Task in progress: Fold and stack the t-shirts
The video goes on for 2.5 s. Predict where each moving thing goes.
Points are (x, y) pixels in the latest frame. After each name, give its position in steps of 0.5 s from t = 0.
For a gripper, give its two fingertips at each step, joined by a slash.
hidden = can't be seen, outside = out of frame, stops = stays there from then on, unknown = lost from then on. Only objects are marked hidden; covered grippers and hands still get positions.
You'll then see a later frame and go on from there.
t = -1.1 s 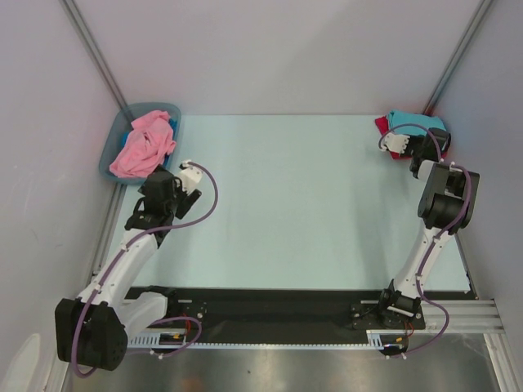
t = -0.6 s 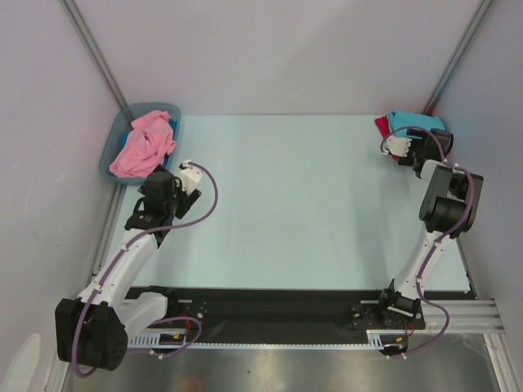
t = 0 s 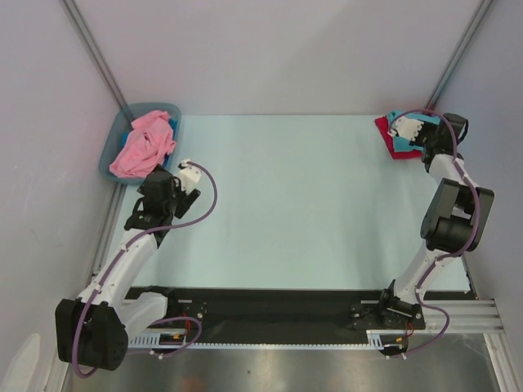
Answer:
robot's left gripper: (153, 183)/(178, 199) (153, 184)/(177, 199) (153, 185)/(178, 200) (153, 189)/(178, 203) (153, 188)/(179, 202) (163, 190)/(189, 202)
robot's right gripper: (431, 127)/(431, 127) (415, 144)/(415, 144) (424, 128)/(424, 128) (432, 132)/(432, 132) (429, 134)/(430, 131) (393, 106)/(411, 96)

